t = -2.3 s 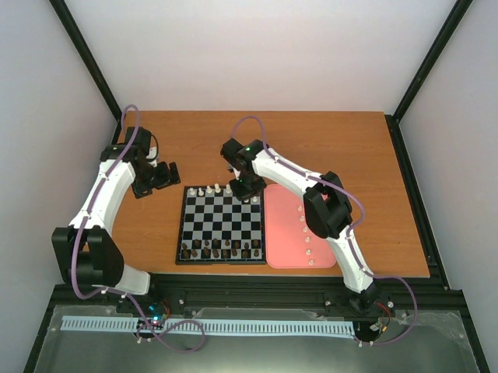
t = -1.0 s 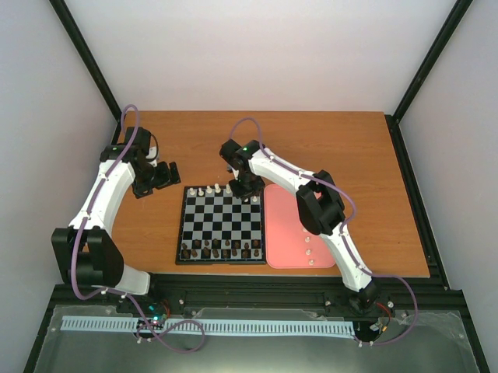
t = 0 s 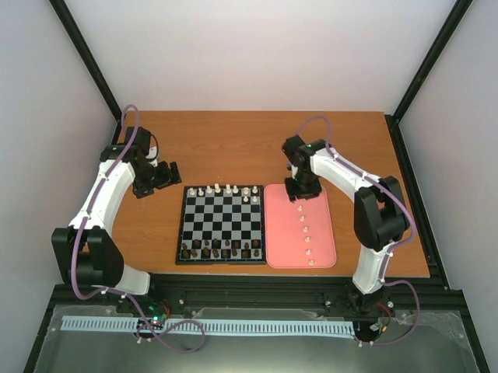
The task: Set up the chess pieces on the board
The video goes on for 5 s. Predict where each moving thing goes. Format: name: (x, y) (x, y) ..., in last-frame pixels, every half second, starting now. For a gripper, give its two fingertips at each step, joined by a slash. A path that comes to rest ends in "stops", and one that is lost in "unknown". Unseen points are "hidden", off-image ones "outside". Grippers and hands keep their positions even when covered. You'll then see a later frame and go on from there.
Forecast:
white pawn: (300, 208) (300, 208) (300, 208) (300, 208) hidden hidden hidden hidden hidden (238, 199) (238, 199)
robot's right gripper: (291, 201)/(304, 199) (295, 210)/(304, 208) (297, 209)/(302, 208) (297, 201)/(298, 201) (239, 187)/(240, 186) (235, 203)/(236, 203) (235, 200)/(236, 200) (236, 199)/(237, 199) (236, 200)/(240, 198) (232, 199)/(239, 196) (262, 186)/(274, 182)

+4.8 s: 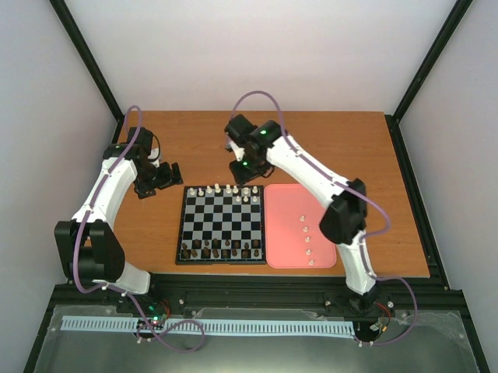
white pawn: (302, 218) (302, 218) (302, 218) (302, 218) (299, 209) hidden (228, 199) stops
robot's right gripper: (237, 182)/(249, 177) (300, 216)/(312, 215) (298, 218)/(306, 216) (300, 218)/(304, 217) (297, 209)/(298, 209) (239, 191)/(240, 190) (228, 196)/(229, 196) (227, 199)/(227, 199) (227, 200)/(228, 199) (225, 200)/(229, 198) (223, 195)/(230, 192)

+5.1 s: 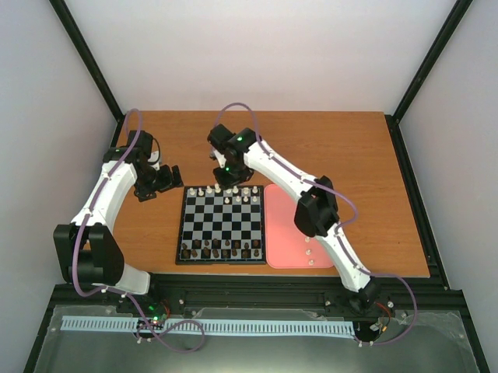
white pawn: hidden (306, 229) (306, 229) (306, 229) hidden hidden hidden hidden (219, 202) stops
robot's right gripper: (223, 189)/(230, 186) (283, 208)/(293, 205) (299, 228)/(309, 227) (302, 228)/(307, 227) (306, 230)/(307, 230) (272, 199)/(273, 199) (226, 193)/(228, 193) (219, 198)/(221, 197) (217, 201)/(218, 201) stops

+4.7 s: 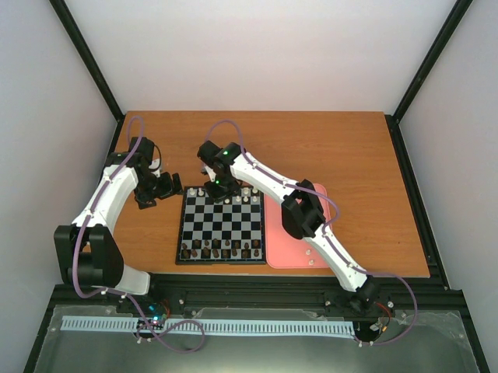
white pawn: hidden hidden (307, 239) (307, 239) (307, 239) (307, 239) (307, 239) hidden hidden (221, 217) (221, 217)
robot's left gripper: (157, 204)/(183, 193) (156, 203)/(183, 192) (156, 203)/(183, 192) (156, 202)/(182, 191) (159, 203)/(186, 194) (166, 204)/(193, 197) (166, 206)/(193, 199) (163, 213)/(191, 205) (157, 217)/(183, 206) stops
robot's right gripper: (216, 202)/(218, 202) (216, 202)/(220, 201) (214, 196)/(219, 193) (253, 193)/(261, 190) (303, 236)/(316, 234) (305, 239)/(313, 239) (307, 239)/(308, 239) (275, 199)/(277, 199) (221, 205)/(223, 204) (221, 217)/(222, 217) (218, 218)/(224, 215)

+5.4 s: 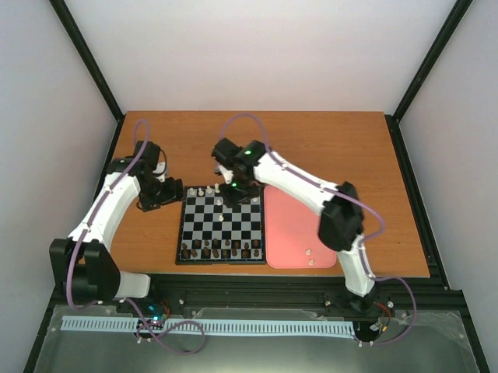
white pawn: (221, 218) (221, 218) (221, 218) (221, 218) (215, 213) (209, 207) (208, 205) stops
robot's left gripper: (162, 206)/(186, 199) (203, 217)/(226, 218) (213, 217)/(225, 217) (217, 217)/(223, 217) (219, 217)/(221, 217) (207, 208)/(209, 208) (207, 203)/(209, 203) (207, 200)/(210, 200) (207, 199)/(210, 199) (205, 199)/(211, 198) (205, 203)/(211, 202)
robot's right gripper: (228, 206)/(237, 202) (293, 216)/(303, 214) (297, 214)/(307, 212) stops

